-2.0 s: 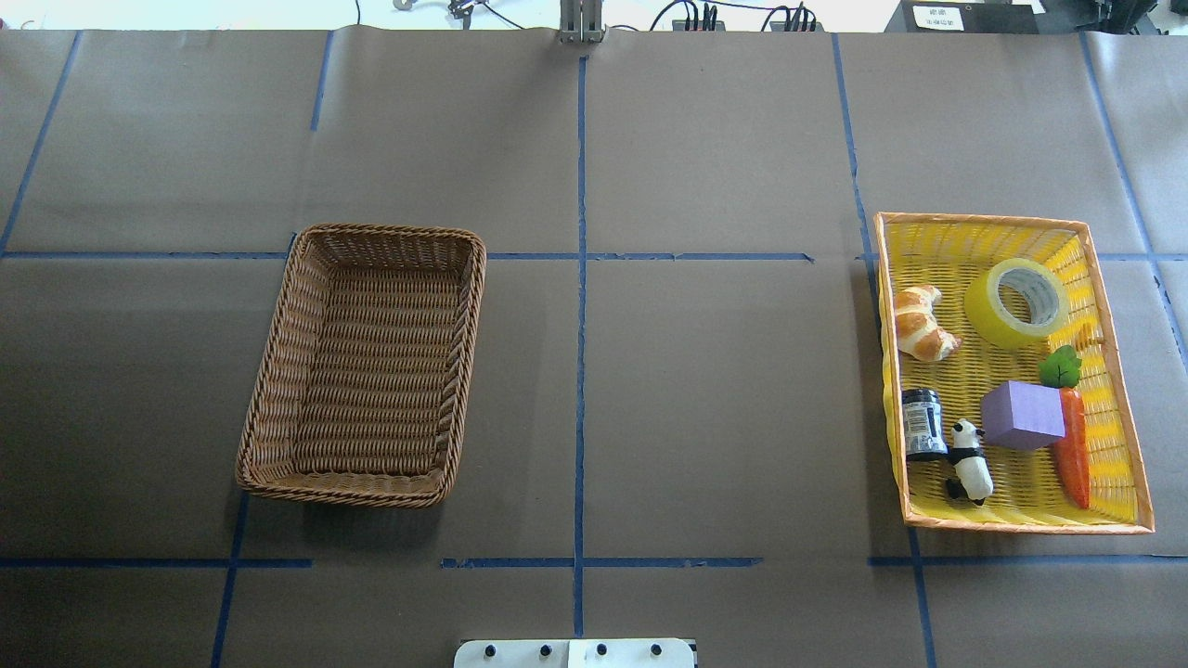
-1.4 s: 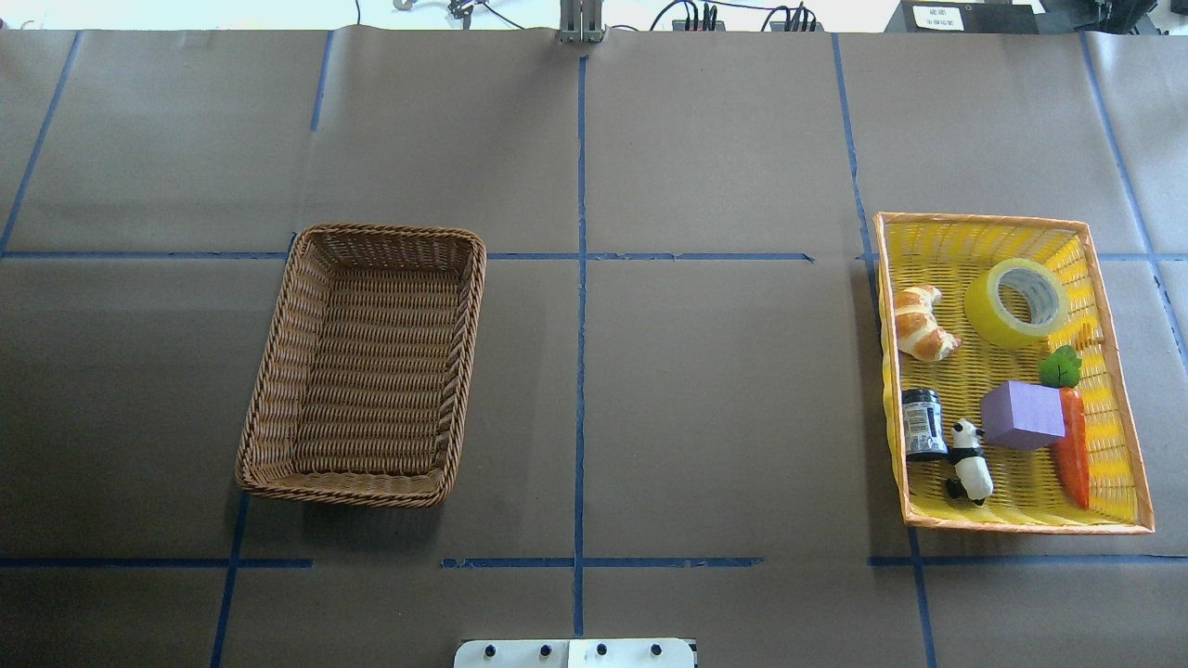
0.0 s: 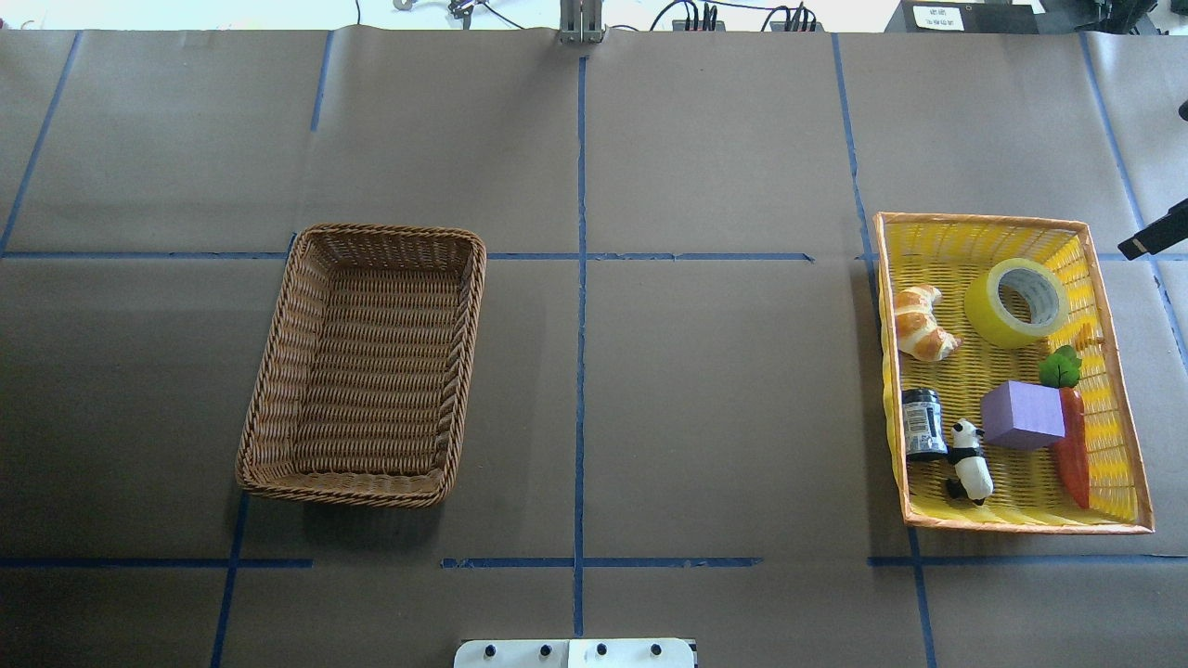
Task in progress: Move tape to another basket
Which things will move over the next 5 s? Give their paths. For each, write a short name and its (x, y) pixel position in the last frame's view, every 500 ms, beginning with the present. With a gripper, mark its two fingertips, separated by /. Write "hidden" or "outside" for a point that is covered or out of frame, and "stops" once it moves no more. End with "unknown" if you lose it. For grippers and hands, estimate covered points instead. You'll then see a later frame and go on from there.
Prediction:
yellow tape roll: (1017, 302) (1017, 302) (1017, 302) (1017, 302) (1017, 302) (1017, 302) (1013, 302) (1005, 277) (978, 246) (929, 224) (879, 207)
robot's left gripper: outside outside outside outside outside outside outside outside outside outside outside/(13, 246)
robot's right gripper: (1122, 252)/(1173, 219) (1065, 250)/(1114, 219) (1033, 268)/(1079, 239) (1025, 286)/(1069, 256) (1018, 296)/(1059, 268) (1022, 299)/(1049, 280) (1026, 293)/(1035, 287) (1026, 273)/(1035, 268) (996, 235)/(1007, 233) (940, 217)/(950, 218) (890, 221)/(898, 225)

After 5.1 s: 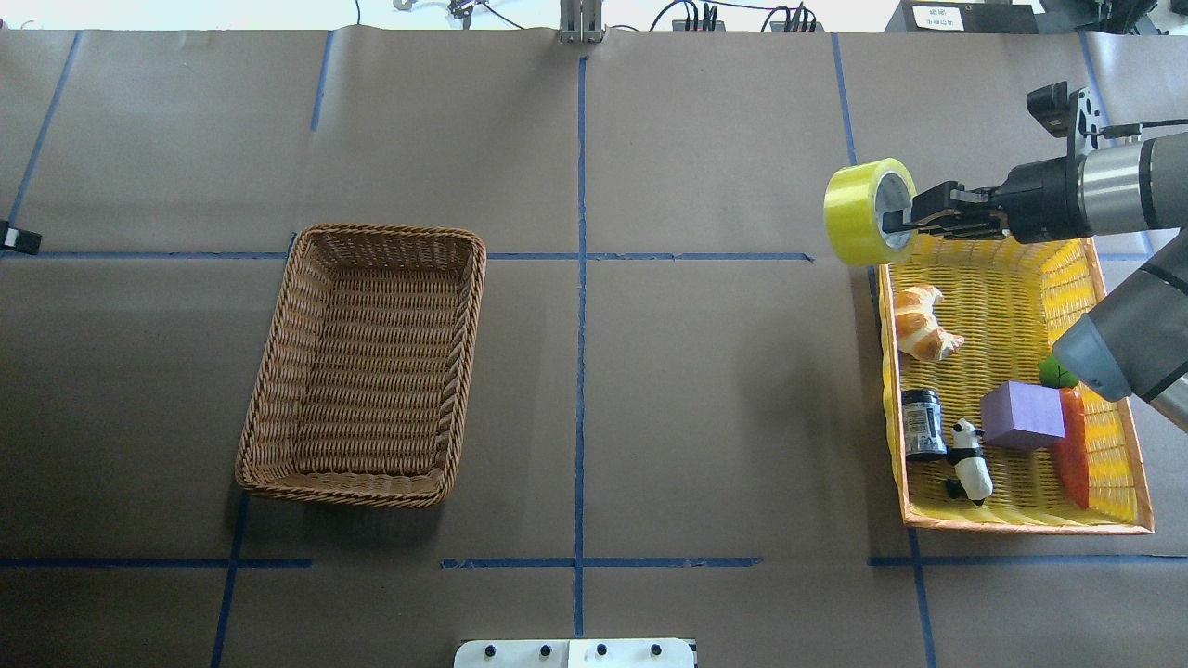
yellow tape roll: (871, 212) (840, 247) (812, 298) (776, 349) (745, 403) (672, 401) (636, 396) (623, 417) (612, 440) (603, 453) (597, 456)
robot's left gripper: outside/(43, 249) (137, 263)/(182, 253) (247, 282)/(280, 257) (367, 337)/(392, 299) (464, 384)/(473, 330) (543, 439)/(556, 386) (563, 446)/(578, 393) (565, 447)/(581, 393) (570, 442)/(584, 387) (585, 447)/(600, 391) (597, 462)/(614, 408)
robot's right gripper: (881, 225)/(889, 229) (846, 256)/(852, 258) (813, 303)/(816, 303) (771, 351)/(772, 351) (724, 403)/(722, 402) (662, 404)/(662, 404) (629, 397)/(630, 398) (614, 423)/(615, 423) (605, 442)/(605, 442) (596, 451)/(597, 450) (588, 454)/(589, 453)

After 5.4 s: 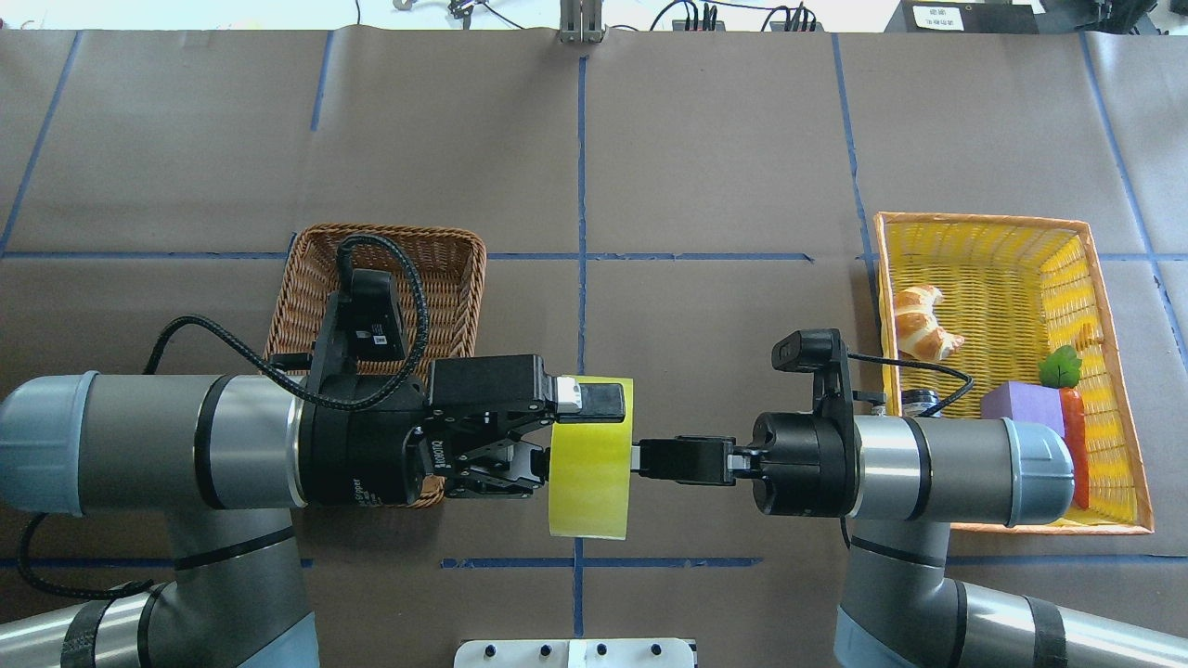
yellow tape roll: (592, 458) (588, 457) (588, 460) (589, 467) (584, 466) (564, 428) (514, 361) (463, 310) (419, 309) (373, 336) (365, 360)
robot's left gripper: (602, 462)/(620, 407) (608, 459)/(625, 406) (633, 446)/(641, 424) (634, 443)/(638, 432) (630, 443)/(634, 431) (616, 415)/(619, 403) (544, 327)/(547, 313) (500, 280)/(506, 268) (461, 289)/(472, 281) (410, 323)/(423, 318) (389, 374)/(419, 370)
robot's right gripper: (586, 455)/(587, 455) (582, 454)/(583, 454) (580, 455)/(581, 455) (571, 447)/(574, 448) (585, 446)/(587, 447) (616, 447)/(616, 448) (630, 416)/(655, 424) (694, 309)/(748, 335) (765, 277)/(833, 294) (871, 259)/(946, 254) (977, 241)/(1053, 218)

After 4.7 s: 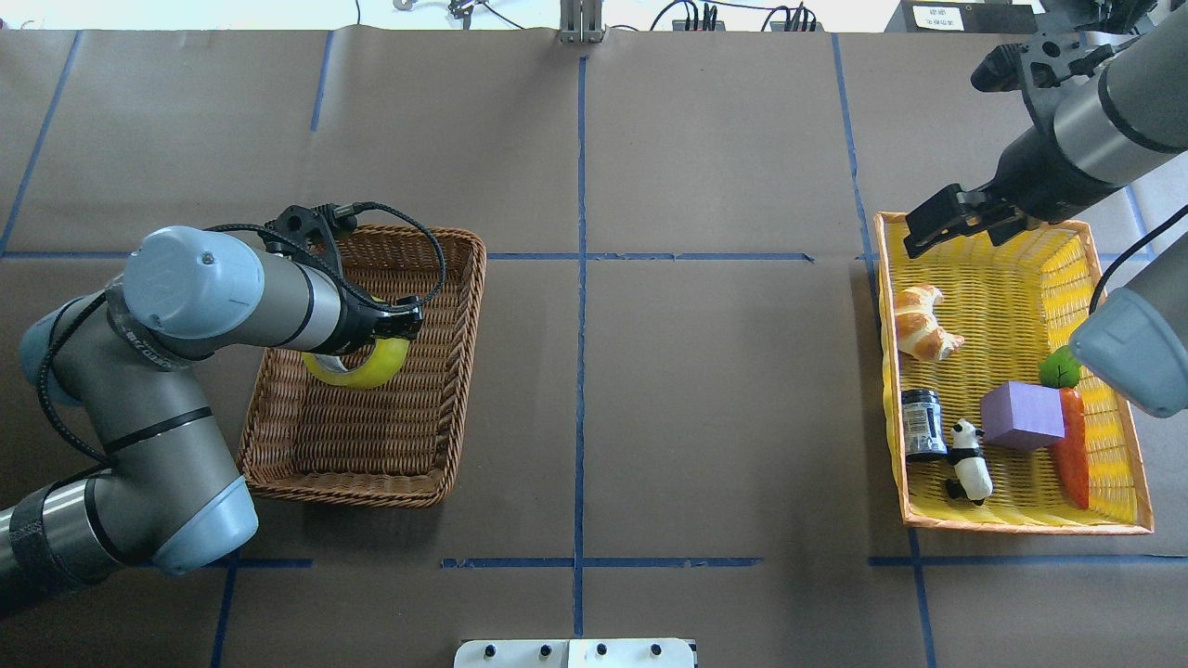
yellow tape roll: (358, 345) (367, 367) stops
robot's left gripper: (401, 339)/(415, 336) (383, 376)/(416, 374) (317, 343)/(388, 356) (134, 275)/(199, 304) outside outside outside outside outside stops
robot's right gripper: (910, 252)/(987, 240) (993, 239)/(1069, 214) (1085, 240)/(1153, 211) outside outside outside stops

